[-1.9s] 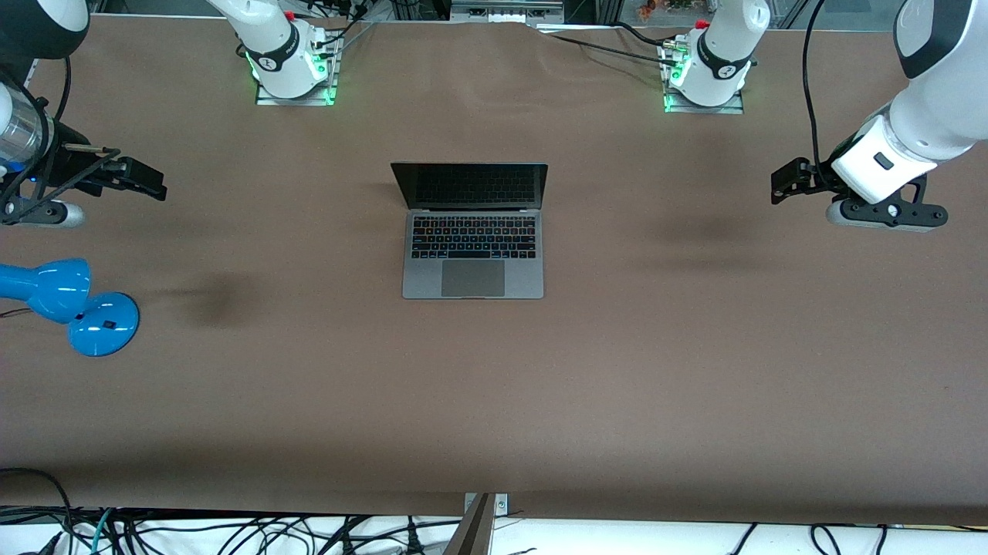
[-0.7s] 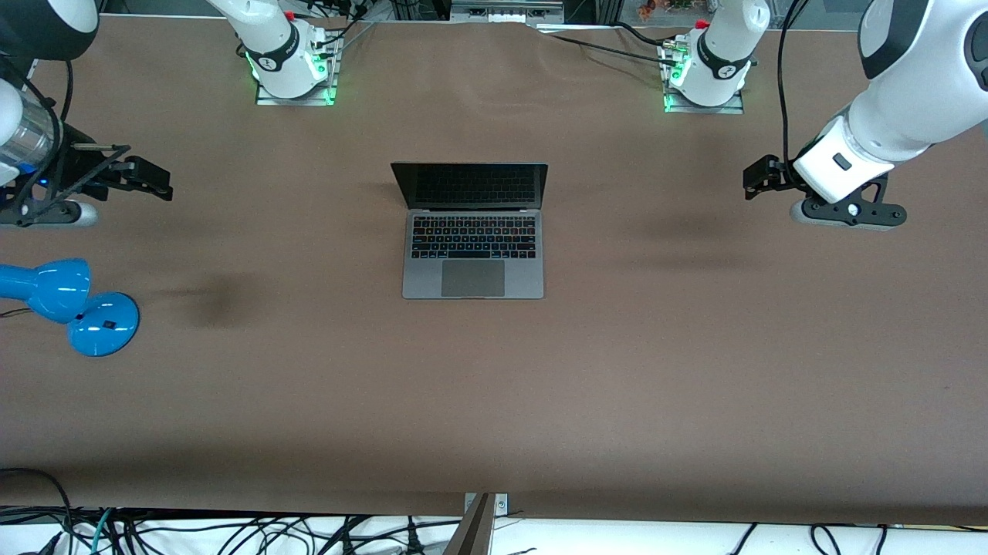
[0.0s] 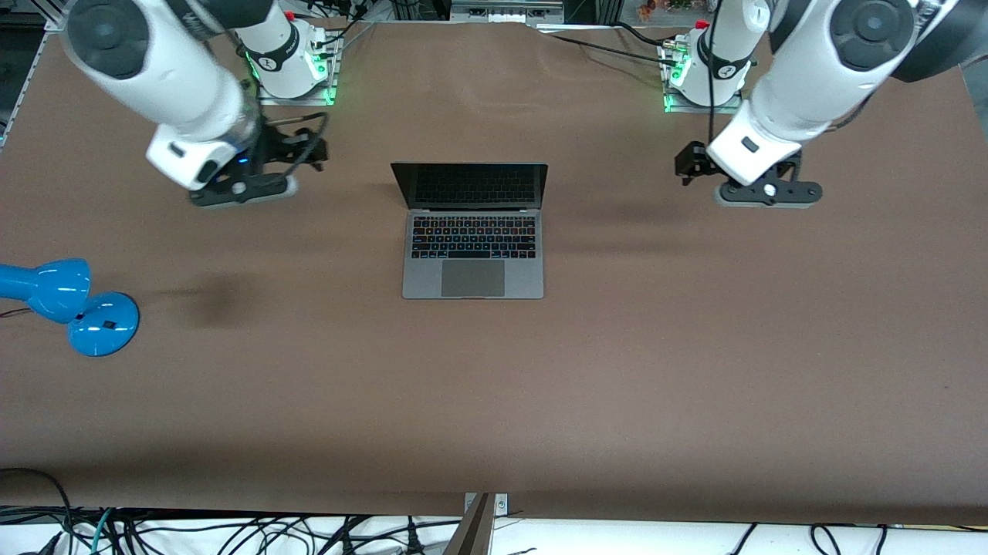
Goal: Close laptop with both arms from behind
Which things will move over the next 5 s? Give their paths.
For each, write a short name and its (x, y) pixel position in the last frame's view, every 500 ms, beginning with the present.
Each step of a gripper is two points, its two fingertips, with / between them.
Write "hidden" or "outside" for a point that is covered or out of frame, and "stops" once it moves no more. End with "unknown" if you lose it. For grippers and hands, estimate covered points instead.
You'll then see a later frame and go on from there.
gray laptop: (471, 231) (471, 231) (471, 231) (471, 231) (471, 231) (471, 234) (472, 241) (472, 249) stops
robot's left gripper: (685, 180)/(741, 181) (626, 159)/(678, 155) (586, 148)/(632, 140) (564, 146)/(581, 143) (549, 152)/(550, 152) (542, 158)/(542, 158) (535, 163)/(535, 163) (534, 183)/(534, 183) (535, 201)/(535, 201) (535, 215)/(536, 215) (533, 231)/(533, 231)
robot's right gripper: (263, 175)/(318, 167) (350, 148)/(400, 143) (403, 128)/(424, 127) (415, 123)/(419, 123) (416, 138)/(420, 138) (409, 162)/(413, 162) (396, 182)/(400, 181) (402, 198)/(407, 197) (397, 214)/(402, 213) (396, 236)/(400, 235) (401, 253)/(405, 253)

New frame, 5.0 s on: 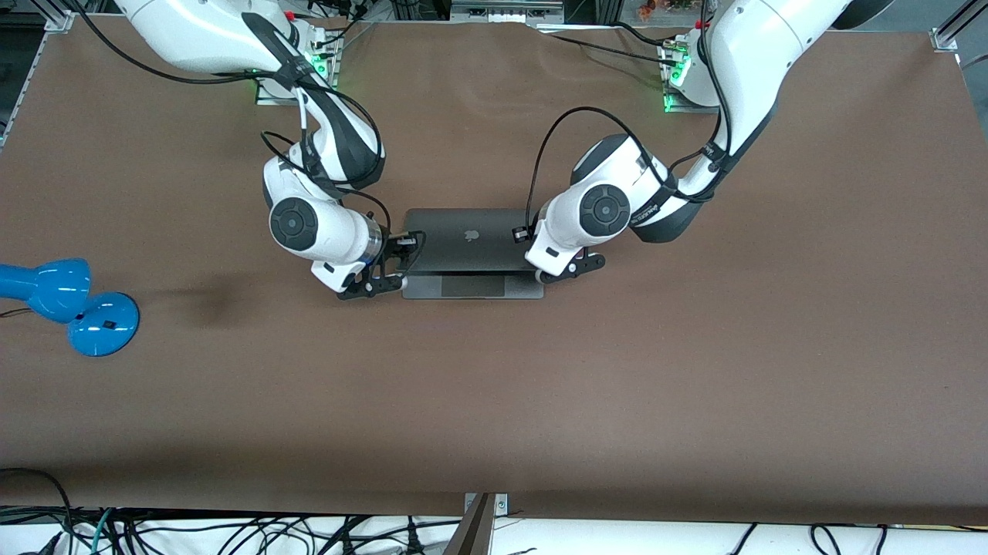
robot's left gripper: (532, 233)/(533, 233) (529, 251)/(529, 251) (532, 260)/(532, 260) (531, 264)/(531, 264) (532, 266)/(532, 266) (532, 267)/(532, 267) (530, 276)/(546, 270) (546, 253)/(589, 246) (612, 222)/(663, 219) (682, 190)/(740, 192) (752, 186)/(813, 192)
robot's right gripper: (401, 255)/(405, 254) (405, 269)/(409, 268) (407, 272)/(411, 271) (412, 284)/(416, 284) (412, 287)/(416, 286) (412, 288)/(417, 287) (394, 301)/(426, 294) (331, 269)/(378, 261) (227, 224)/(282, 222) (119, 197)/(177, 202) (72, 188)/(135, 192)

